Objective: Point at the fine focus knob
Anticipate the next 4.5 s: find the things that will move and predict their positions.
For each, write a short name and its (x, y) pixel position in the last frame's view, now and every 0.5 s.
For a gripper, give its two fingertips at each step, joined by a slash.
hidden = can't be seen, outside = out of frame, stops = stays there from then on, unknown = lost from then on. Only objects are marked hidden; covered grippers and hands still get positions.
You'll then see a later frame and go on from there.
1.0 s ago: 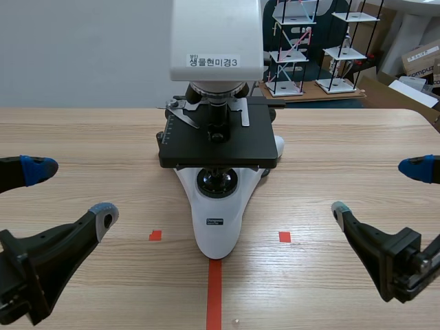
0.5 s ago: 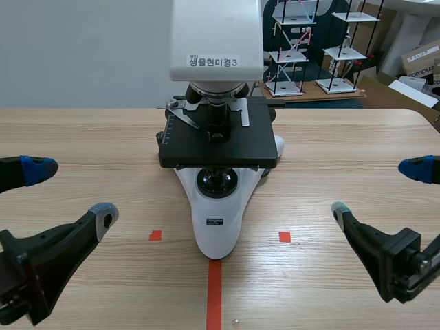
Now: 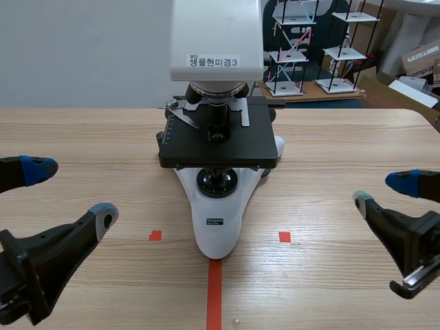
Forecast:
robot's right gripper: (370, 197)/(399, 181) (416, 151)/(416, 150) (387, 124)/(388, 124) (366, 110)/(367, 109) (343, 113)/(343, 113) stops

